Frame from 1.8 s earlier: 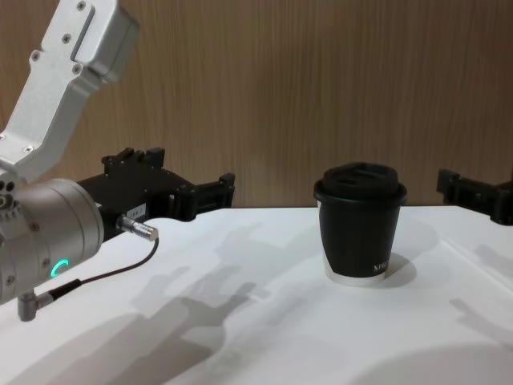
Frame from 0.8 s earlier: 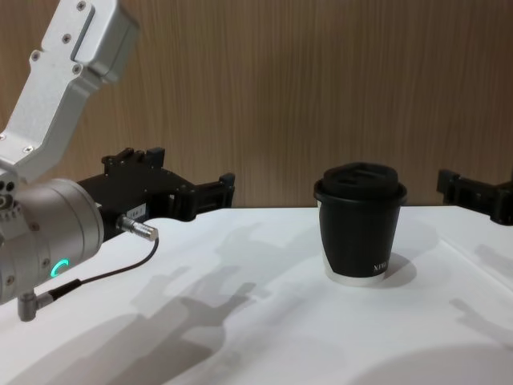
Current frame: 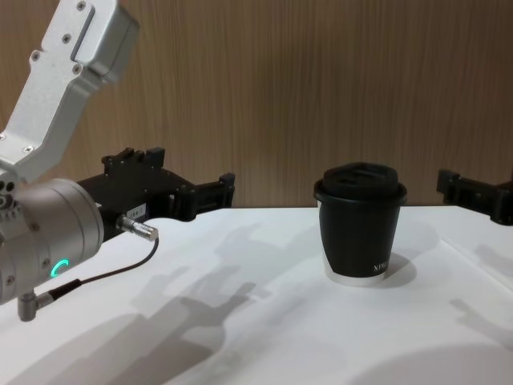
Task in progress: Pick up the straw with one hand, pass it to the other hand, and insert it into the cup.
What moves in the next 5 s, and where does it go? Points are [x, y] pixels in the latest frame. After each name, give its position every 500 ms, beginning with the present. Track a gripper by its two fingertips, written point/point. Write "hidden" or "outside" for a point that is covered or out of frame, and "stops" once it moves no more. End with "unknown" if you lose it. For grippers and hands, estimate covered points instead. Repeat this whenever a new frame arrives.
right gripper: [443, 182]/[511, 160] [444, 184]/[511, 162] [451, 199]/[511, 176] [464, 221]/[511, 197] [474, 241]/[511, 216] [483, 262]/[511, 236] [491, 278]/[511, 252] [497, 286]/[511, 260] [498, 290]/[511, 263] [497, 293]/[511, 266] [494, 297]/[511, 271]

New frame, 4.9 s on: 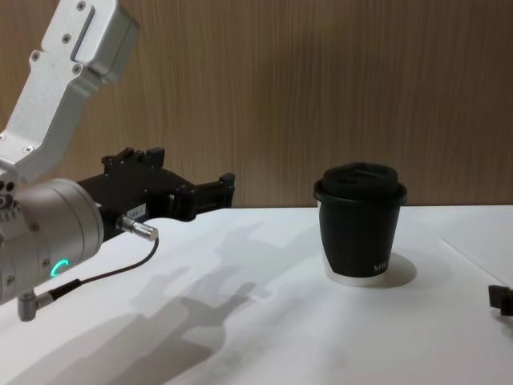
white straw: [484, 269] [484, 269] [484, 269] [485, 270] [486, 271] [484, 261] [481, 249] [481, 224] [489, 143] [493, 61] [495, 22]
right gripper: [495, 297]/[511, 270] [491, 299]/[511, 273] [489, 299]/[511, 273] [500, 297]/[511, 280] [511, 294]/[511, 288] outside outside outside outside outside outside

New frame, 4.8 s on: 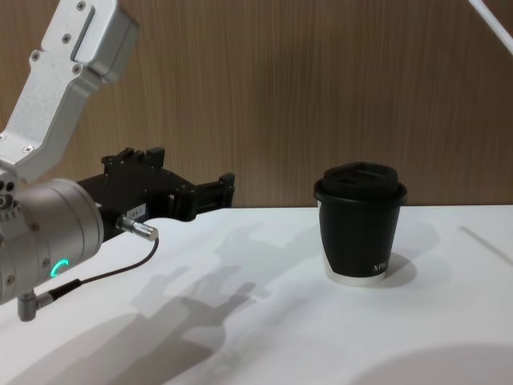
white straw: [494, 26] [496, 15] [497, 14] stops
left gripper: [158, 156]/[228, 187] [158, 156]/[228, 187] [168, 130]/[239, 155] [179, 105]/[250, 122] [194, 78]/[266, 89] [226, 48]/[299, 55] [258, 18]/[333, 21] [295, 0]/[372, 0] [331, 0]/[409, 0] [348, 0]/[425, 0] [355, 0]/[431, 0]

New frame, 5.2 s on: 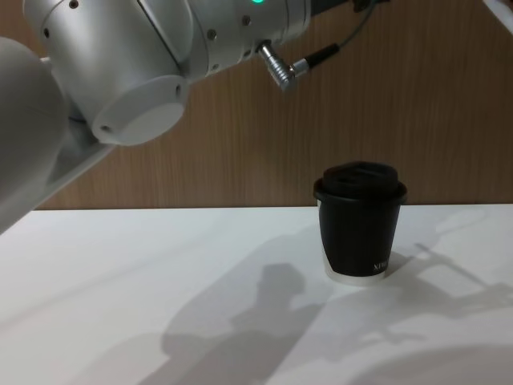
white straw: [499, 12] [499, 12] [499, 12] [493, 12] [475, 19] [444, 28] [396, 35] [366, 38] [355, 41] [352, 47] [349, 52]
left gripper: [358, 0]/[433, 0] [375, 0]/[426, 0] [395, 0]/[416, 0] [406, 0]/[414, 0] [406, 0]/[415, 0] [397, 0]/[407, 0] [374, 0]/[384, 0] [358, 0]/[368, 0] [353, 0]/[362, 0] [351, 2]/[361, 3] [347, 9]/[357, 10]

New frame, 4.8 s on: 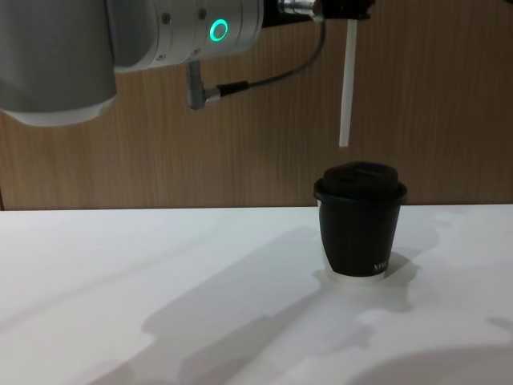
white straw: [350, 50] [347, 55] [345, 60] [347, 66] [351, 72] [351, 80] [354, 89] [352, 106] [349, 124] [339, 152] [333, 159]
left gripper: [349, 5]/[358, 6] [345, 15]/[355, 16] [343, 24]/[352, 25] [345, 30]/[354, 32] [349, 40]/[358, 41] [349, 51]/[358, 52] [352, 63]/[361, 65] [350, 80]/[359, 82] [346, 99]/[356, 100] [339, 100]/[375, 104] [320, 98]/[390, 104]

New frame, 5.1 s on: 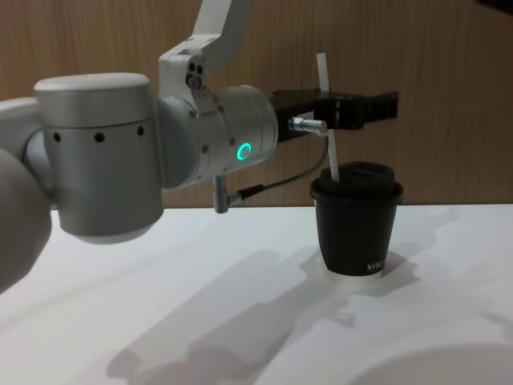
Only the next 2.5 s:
right gripper: [476, 0]/[511, 0] [456, 20]/[511, 19] [435, 41]/[511, 39] [426, 49]/[511, 47] stops

